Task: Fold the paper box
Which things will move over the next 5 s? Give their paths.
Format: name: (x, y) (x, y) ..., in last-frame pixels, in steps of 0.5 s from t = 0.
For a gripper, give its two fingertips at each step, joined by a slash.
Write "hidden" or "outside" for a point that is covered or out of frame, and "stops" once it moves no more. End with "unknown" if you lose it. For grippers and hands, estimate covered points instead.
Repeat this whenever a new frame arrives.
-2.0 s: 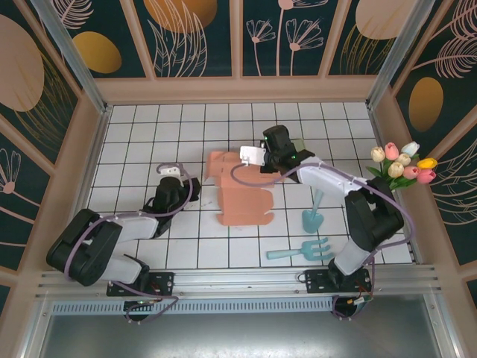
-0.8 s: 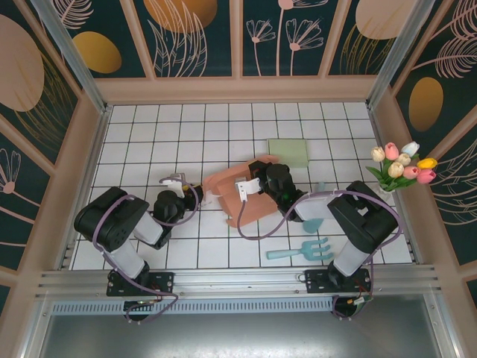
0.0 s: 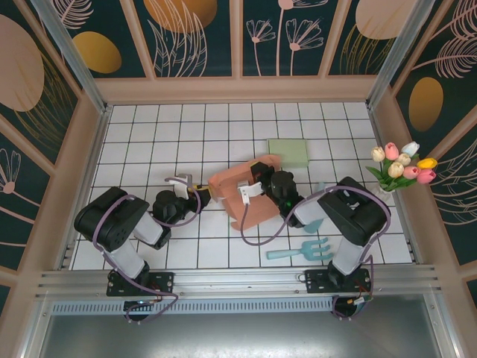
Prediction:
salmon pink paper box: (249, 190) (249, 190) (248, 190) (247, 189) (245, 188) (244, 185) (243, 184) (242, 185) (241, 185) (239, 185) (237, 184)
robot's left gripper: (202, 186)/(210, 188) (205, 189)/(214, 191) (209, 187)/(218, 189) (214, 183)/(222, 185) (213, 177)/(222, 178) (213, 171)/(218, 171) (213, 169)/(221, 170) (210, 182)/(223, 185) (201, 183)/(215, 186) (211, 178)/(219, 180) (206, 174)/(207, 174)
robot's right gripper: (252, 164)/(252, 164) (250, 165)/(250, 164) (249, 165)/(249, 165) (246, 164)/(246, 164) (247, 163)/(247, 163) (246, 161)/(246, 161) (246, 161)/(246, 160) (244, 161)/(244, 161) (244, 161)/(244, 161) stops

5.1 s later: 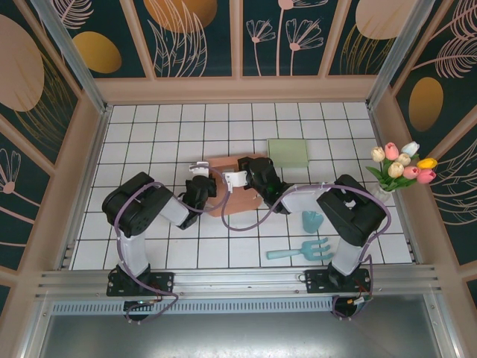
salmon pink paper box: (236, 184) (235, 185) (234, 184) (233, 184) (232, 182) (231, 181) (229, 179) (229, 178) stops
robot's left gripper: (205, 173)/(206, 173) (195, 171)/(207, 171) (192, 171)/(205, 171) (198, 167)/(209, 168) (203, 162)/(205, 162) (197, 158)/(205, 158) (193, 170)/(202, 171) (198, 165)/(204, 165) (200, 157)/(202, 157) (191, 158)/(201, 157) (199, 156)/(200, 156)
robot's right gripper: (240, 161)/(240, 161) (238, 160)/(238, 160) (238, 159)/(238, 159) (238, 158)/(238, 158) (237, 159)/(237, 158) (235, 156)/(235, 156) (235, 156)/(235, 156) (235, 157)/(235, 157) (234, 156)/(234, 156) stops

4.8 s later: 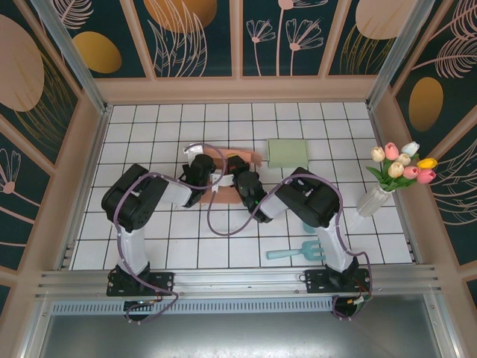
robot's left gripper: (197, 157)/(200, 157) (192, 158)/(201, 156) (190, 162)/(201, 161) (194, 159)/(199, 159) (182, 171)/(195, 169) (182, 172)/(194, 171) (195, 156)/(198, 156) stops
robot's right gripper: (231, 156)/(231, 156) (231, 156)/(231, 156) (228, 158)/(228, 158) (228, 158)/(228, 158) (228, 157)/(228, 157) (228, 157)/(228, 157) (227, 156)/(227, 156) (227, 161)/(227, 157) (245, 160)/(251, 153) (241, 140)/(249, 139) (232, 155)/(239, 155)

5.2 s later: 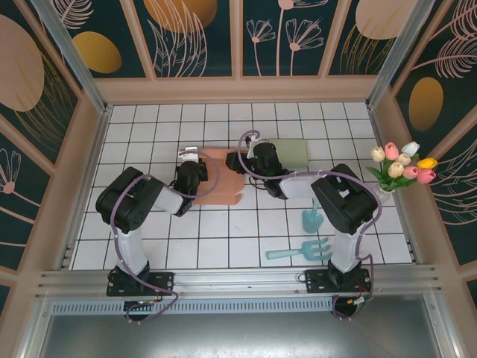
robot's left gripper: (196, 158)/(197, 158) (196, 155)/(197, 155) (196, 155)/(198, 155) (197, 155)/(198, 155) (196, 155)/(197, 155) (197, 152)/(199, 152) (204, 154)/(205, 154) (204, 168)/(205, 168) stops
robot's right gripper: (227, 156)/(234, 157) (233, 161)/(240, 161) (242, 158)/(250, 157) (245, 156)/(253, 157) (238, 159)/(245, 158) (227, 162)/(234, 160) (257, 139)/(271, 135) (266, 159)/(277, 154) (258, 166)/(266, 159) (263, 166)/(272, 160) (252, 172)/(260, 165)

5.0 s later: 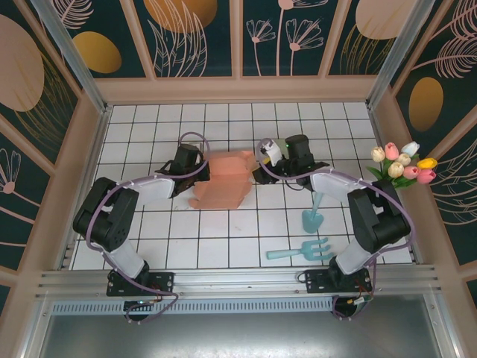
salmon pink paper box: (224, 180) (224, 179) (221, 178) (220, 178) (219, 178) (218, 175) (222, 175) (228, 176) (231, 179) (232, 182) (233, 176)
robot's left gripper: (205, 168)/(206, 168) (208, 167)/(209, 167) (205, 165)/(206, 165) (204, 164)/(206, 164) (205, 164)/(206, 164) (204, 161)/(205, 161) (203, 161)/(204, 161) (207, 160)/(208, 159) (211, 163)/(212, 163) (217, 166)/(218, 166) (214, 164)/(215, 164)
robot's right gripper: (252, 172)/(260, 165) (246, 174)/(253, 167) (241, 175)/(248, 167) (238, 177)/(246, 170) (239, 174)/(247, 168) (235, 168)/(245, 163) (229, 171)/(242, 164) (254, 158)/(268, 150) (259, 172)/(266, 163) (252, 175)/(258, 168) (246, 165)/(254, 159)

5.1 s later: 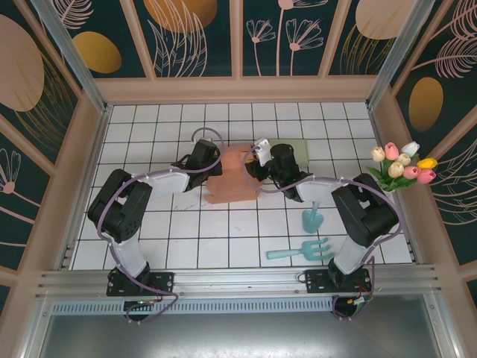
salmon pink paper box: (233, 175) (238, 171) (245, 171) (244, 175) (235, 183) (225, 191) (215, 199) (223, 187) (227, 184) (228, 185) (229, 187)
robot's left gripper: (214, 163)/(215, 163) (215, 164)/(216, 163) (220, 169)/(221, 168) (218, 170)/(219, 169) (219, 158)/(220, 158) (218, 153)/(219, 155) (226, 175)/(226, 176) (233, 174)/(233, 175) (238, 162)/(237, 171) (236, 124)/(249, 136) (208, 153)/(225, 159)
robot's right gripper: (247, 162)/(255, 157) (254, 151)/(255, 151) (258, 148)/(259, 148) (251, 150)/(258, 147) (269, 148)/(285, 143) (318, 155)/(335, 150) (313, 159)/(329, 153) (314, 159)/(331, 153) (310, 158)/(327, 152) (299, 157)/(316, 152) (294, 159)/(310, 153)

